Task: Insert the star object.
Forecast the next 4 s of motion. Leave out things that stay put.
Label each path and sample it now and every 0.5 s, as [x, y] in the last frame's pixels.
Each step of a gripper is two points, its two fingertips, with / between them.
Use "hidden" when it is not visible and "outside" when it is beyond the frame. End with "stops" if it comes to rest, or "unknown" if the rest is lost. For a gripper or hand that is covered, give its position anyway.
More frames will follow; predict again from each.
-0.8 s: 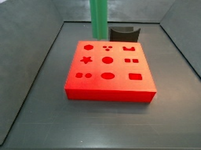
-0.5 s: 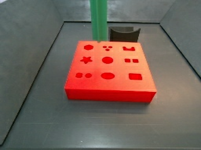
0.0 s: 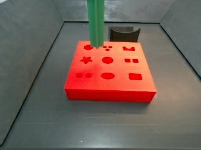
green star peg: [96, 20] [93, 23] [90, 25] [89, 28] [85, 31] [84, 34] [84, 36] [83, 38] [82, 43]
robot gripper: outside outside outside [79, 17]/[97, 16] [76, 21]/[93, 20] [74, 24]/[92, 22] [74, 26]/[91, 24] [74, 28]/[91, 27] [73, 33]/[89, 32]

